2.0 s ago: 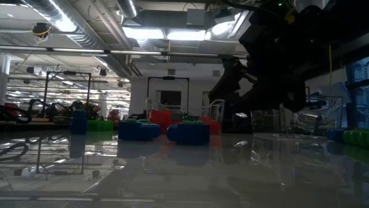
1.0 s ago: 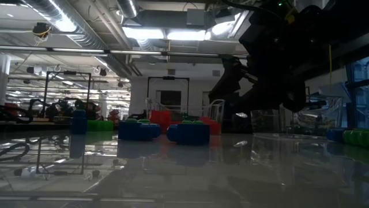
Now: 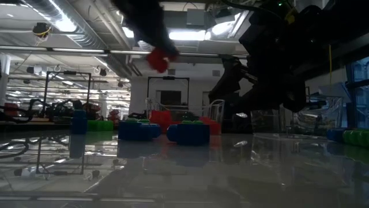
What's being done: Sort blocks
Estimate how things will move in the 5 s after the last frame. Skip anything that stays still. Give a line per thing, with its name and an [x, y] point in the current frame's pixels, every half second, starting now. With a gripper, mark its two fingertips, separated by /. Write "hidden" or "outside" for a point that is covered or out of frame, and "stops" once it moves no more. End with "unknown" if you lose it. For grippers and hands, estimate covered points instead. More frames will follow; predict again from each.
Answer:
red block: [161, 60] [177, 66] [170, 79] [172, 82] [176, 81] [179, 80] [185, 74] [189, 69] [193, 75] [198, 97] [202, 120]
robot's left gripper: [173, 53]/[173, 52] [188, 58]/[189, 58] [176, 74]/[179, 74] [170, 80]/[178, 81] [174, 83]/[182, 81] [185, 77]/[190, 71] [191, 70]/[194, 62] [194, 64]/[197, 58] [191, 64]/[196, 59] [185, 68]/[190, 64] [156, 35]/[158, 27]
robot's right gripper: [224, 105]/[207, 92] [224, 105]/[207, 92] [224, 105]/[207, 91] [224, 105]/[207, 92] [223, 105]/[207, 92] [203, 85]/[201, 71] [193, 71]/[197, 58] [190, 59]/[195, 49] [189, 74]/[193, 65] [192, 73]/[195, 64] [200, 60]/[191, 50]

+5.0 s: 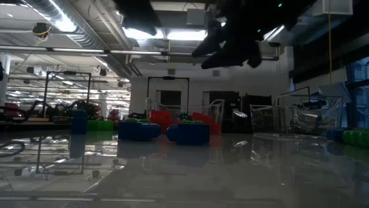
red block: hidden hidden hidden hidden hidden hidden hidden hidden hidden [18, 19] [149, 38]
robot's left gripper: [156, 35]/[158, 27] [79, 17]/outside outside outside outside outside outside outside outside [11, 29]/[11, 29] [146, 45]/[146, 45]
robot's right gripper: [200, 60]/[191, 50] [221, 60]/[197, 46] [221, 84]/[195, 67] [218, 87]/[195, 68] [217, 85]/[194, 67] [217, 85]/[194, 67] [217, 85]/[194, 67] [217, 85]/[194, 67] [217, 85]/[194, 67] [219, 87]/[195, 69] [221, 89]/[197, 72]

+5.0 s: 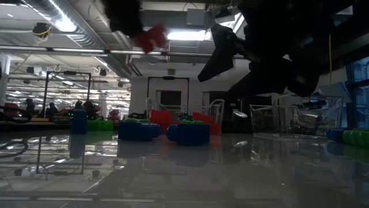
red block: [149, 38] [175, 66] [180, 88] [181, 104] [182, 120] stops
robot's left gripper: [146, 45]/[146, 45] [174, 70]/[174, 70] [175, 91]/[176, 91] [171, 87]/[176, 87] [165, 58]/[167, 56] [86, 48]/[78, 39] outside outside outside outside outside
robot's right gripper: [221, 89]/[197, 72] [222, 106]/[196, 86] [222, 110]/[196, 90] [222, 110]/[196, 90] [222, 111]/[196, 90] [222, 111]/[196, 90] [222, 111]/[196, 90] [222, 111]/[196, 90] [220, 109]/[195, 89] [219, 107]/[194, 87] [218, 106]/[193, 86]

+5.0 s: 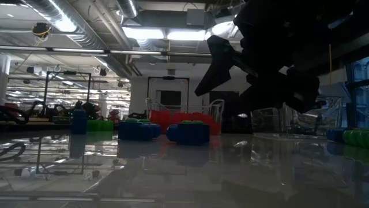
red block: hidden hidden hidden [54, 36] [98, 47] [163, 64] [168, 73] [169, 108] [170, 119] stops
robot's left gripper: outside outside outside outside [156, 46]/[157, 43] [174, 64]/[178, 63] [167, 73]/[173, 73] [166, 75]/[175, 75] [157, 34]/[163, 29] [124, 42]/[120, 34] [138, 61]/[138, 56]
robot's right gripper: [218, 106]/[193, 86] [218, 106]/[193, 86] [218, 106]/[193, 86] [218, 106]/[193, 86] [218, 106]/[193, 86] [219, 107]/[194, 87] [217, 105]/[193, 85] [218, 107]/[193, 86] [218, 106]/[193, 85] [219, 107]/[194, 87] [192, 97]/[182, 84]

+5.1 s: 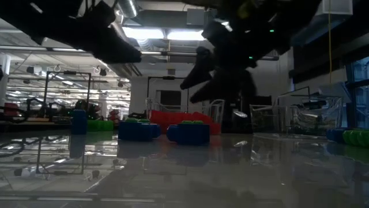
long green block: [360, 138] [360, 138] [360, 138] [360, 138] [360, 138] [360, 138] [360, 138] [355, 139] [349, 140] [347, 140] [344, 139]
blue block: [340, 135] [340, 135] [340, 135] [340, 135] [340, 135] [340, 135] [340, 135] [337, 135] [332, 135] [325, 135] [319, 134]
robot's left gripper: [140, 59]/[140, 54] [141, 46]/[145, 43] [136, 45]/[140, 42] [134, 28]/[138, 27] [132, 14]/[137, 14] [132, 12]/[137, 11] stops
robot's right gripper: [188, 93]/[179, 82] [182, 78]/[178, 71] [194, 80]/[191, 77] [254, 60]/[245, 62] [329, 81]/[318, 78] [361, 85]/[353, 78] [361, 110]/[360, 103] outside/[362, 122] [335, 131]/[323, 127] [318, 98]/[310, 98] outside/[366, 117]

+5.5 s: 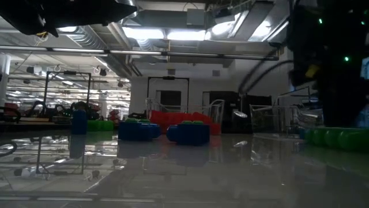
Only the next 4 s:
clear plastic bin: [297, 117] [297, 117] [297, 117] [290, 117] [283, 117] [274, 114] [272, 114] [274, 117] [274, 117]
robot's right gripper: [339, 130]/[329, 123] [354, 103]/[345, 97] [347, 106]/[349, 100] [345, 114]/[352, 105] [344, 127]/[350, 116] [347, 128]/[352, 116] [346, 128]/[350, 116] [346, 115]/[347, 104] [345, 123]/[348, 110]

